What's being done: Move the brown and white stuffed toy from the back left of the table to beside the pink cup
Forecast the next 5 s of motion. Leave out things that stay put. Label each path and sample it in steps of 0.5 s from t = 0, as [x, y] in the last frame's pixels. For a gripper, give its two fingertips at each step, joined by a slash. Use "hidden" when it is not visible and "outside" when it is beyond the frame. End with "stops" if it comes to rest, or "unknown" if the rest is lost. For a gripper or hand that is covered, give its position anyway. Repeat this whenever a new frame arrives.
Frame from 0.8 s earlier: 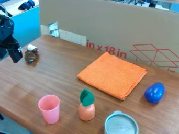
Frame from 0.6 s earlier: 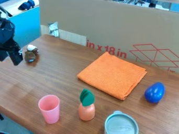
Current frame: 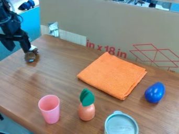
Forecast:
brown and white stuffed toy: [31, 54] [32, 53] [35, 50] [38, 47] [30, 58] [20, 72] [23, 82] [29, 90] [30, 90] [30, 89] [29, 88]
black robot gripper: [11, 51]/[26, 53] [18, 55]/[33, 55] [23, 54]/[33, 55] [29, 54]/[34, 54] [21, 67]/[24, 67] [9, 84]/[12, 83] [11, 94]/[15, 92] [18, 101]/[22, 100] [15, 94]/[23, 94] [11, 82]/[22, 84] [7, 70]/[22, 75]

